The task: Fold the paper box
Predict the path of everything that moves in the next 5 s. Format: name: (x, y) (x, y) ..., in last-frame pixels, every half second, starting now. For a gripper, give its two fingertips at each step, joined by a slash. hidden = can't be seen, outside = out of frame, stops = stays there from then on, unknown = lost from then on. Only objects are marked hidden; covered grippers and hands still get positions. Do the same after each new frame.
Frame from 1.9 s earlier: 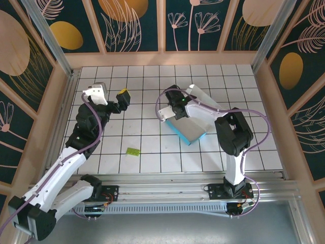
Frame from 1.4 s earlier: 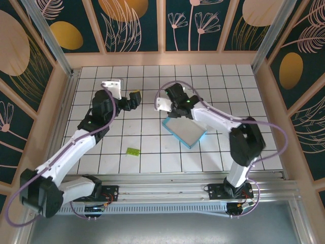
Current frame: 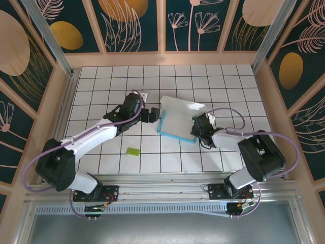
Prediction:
blue and white paper box: (180, 118) (175, 103) (173, 102) stops
green toy brick: (133, 151) (133, 151) (133, 151) hidden hidden hidden hidden hidden hidden hidden (172, 113)
robot's left gripper: (140, 108)/(156, 111) (124, 124)/(140, 119) (129, 143)/(145, 140) (125, 153)/(142, 155) (129, 152)/(142, 154) (134, 148)/(143, 150) (163, 112)/(172, 113) (165, 108)/(174, 109) (165, 113)/(178, 115) (152, 90)/(168, 92) (147, 80)/(160, 85)
robot's right gripper: (198, 129)/(199, 129) (188, 113)/(191, 114) (188, 100)/(204, 103) (189, 102)/(204, 105) (181, 110)/(193, 109) (182, 111)/(194, 110) (200, 97)/(215, 100) (206, 98)/(221, 101) (206, 98)/(222, 102) (201, 98)/(216, 101) (194, 87)/(207, 88)

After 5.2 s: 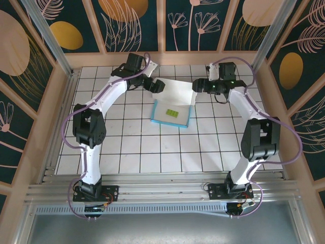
blue and white paper box: (173, 102) (174, 103) (175, 103) (176, 104) (176, 104) (175, 104) (175, 105) (176, 108) (176, 112) (176, 116) (176, 118)
green toy brick: (172, 113) (173, 114) (175, 114) (176, 115) (176, 115) (175, 115) (176, 115) (176, 116) (177, 118) (177, 119) (176, 121)
robot's left gripper: (150, 80)/(162, 86) (154, 85)/(161, 89) (157, 86)/(161, 89) (157, 90)/(160, 91) (157, 91)/(161, 92) (158, 90)/(160, 91) (158, 93)/(160, 93) (159, 97)/(160, 97) (159, 100)/(161, 100) (160, 112)/(161, 112) (158, 118)/(161, 118)
robot's right gripper: (193, 86)/(205, 87) (190, 91)/(198, 91) (191, 92)/(197, 91) (194, 93)/(199, 92) (195, 94)/(198, 94) (194, 95)/(197, 95) (193, 95)/(196, 96) (195, 99)/(197, 99) (195, 103)/(197, 103) (195, 109)/(197, 109) (194, 110)/(196, 111)

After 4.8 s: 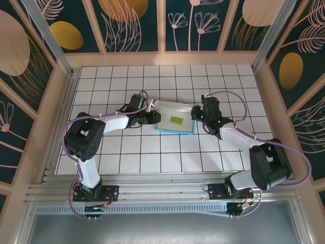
robot's left gripper: (159, 118)/(161, 118) (153, 116)/(159, 116) (148, 111)/(157, 112) (153, 108)/(158, 108) (155, 108)/(159, 109) (157, 108)/(160, 109) (157, 111)/(160, 111) (157, 114)/(159, 114) (155, 119)/(158, 119) (154, 123)/(158, 123) (141, 91)/(147, 88)
robot's right gripper: (194, 110)/(196, 110) (195, 110)/(197, 110) (195, 110)/(197, 110) (194, 109)/(196, 110) (193, 109)/(196, 110) (193, 109)/(195, 110) (193, 109)/(195, 109) (191, 113)/(193, 114) (189, 117)/(194, 118) (188, 112)/(198, 116) (200, 91)/(208, 97)

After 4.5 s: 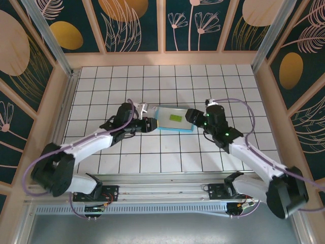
robot's left gripper: (154, 123)/(158, 123) (141, 91)/(147, 88) (149, 103)/(155, 99) (155, 107)/(160, 103) (157, 107)/(161, 104) (157, 110)/(160, 108) (158, 113)/(160, 111) (157, 113)/(160, 110) (158, 115)/(162, 112) (159, 116)/(162, 115) (159, 117)/(161, 115)
robot's right gripper: (188, 112)/(198, 115) (200, 91)/(207, 97) (194, 104)/(199, 110) (191, 106)/(195, 112) (191, 107)/(194, 113) (190, 109)/(193, 114) (191, 111)/(194, 115) (193, 108)/(198, 113) (192, 109)/(197, 114) (192, 114)/(196, 118) (192, 115)/(196, 119)

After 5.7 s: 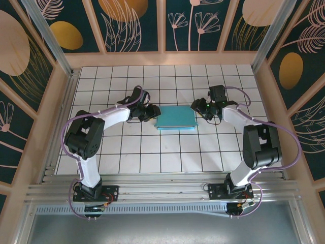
blue and white paper box: (176, 117) (176, 118) (176, 119) (176, 119) (175, 118) (175, 118) (176, 117) (177, 116) (177, 113) (175, 104) (172, 96)
robot's left gripper: (155, 116)/(159, 114) (156, 119)/(159, 117) (156, 120)/(160, 118) (155, 121)/(159, 120) (155, 122)/(160, 119) (146, 110)/(154, 106) (153, 119)/(160, 113) (161, 117)/(164, 113) (164, 116)/(165, 114) (163, 107)/(164, 104) (158, 98)/(160, 95)
robot's right gripper: (192, 108)/(198, 113) (191, 117)/(195, 121) (191, 117)/(196, 121) (191, 115)/(196, 119) (191, 119)/(194, 121) (191, 118)/(193, 120) (192, 118)/(194, 120) (192, 118)/(194, 120) (194, 116)/(197, 120) (184, 100)/(193, 94) (169, 125)/(177, 107)

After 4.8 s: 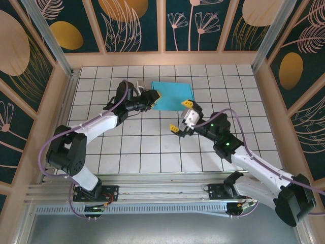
blue and white paper box: (172, 96) (172, 95) (172, 93) (172, 92) (172, 91) (169, 91) (171, 108) (166, 115) stops
robot's left gripper: (159, 99)/(161, 96) (158, 99)/(160, 96) (157, 96)/(159, 93) (158, 97)/(158, 93) (157, 98)/(158, 91) (118, 78)/(126, 73) (127, 96)/(139, 107) (129, 107)/(139, 121) (128, 106)/(139, 121) (126, 102)/(140, 114) (131, 96)/(145, 101)
robot's right gripper: (171, 123)/(182, 104) (172, 118)/(177, 102) (173, 102)/(177, 93) (174, 97)/(176, 92) (174, 96)/(176, 93) (174, 96)/(176, 91) (171, 110)/(172, 106) (168, 119)/(168, 114) (166, 119)/(166, 110) (163, 111)/(164, 100) (183, 97)/(190, 96)

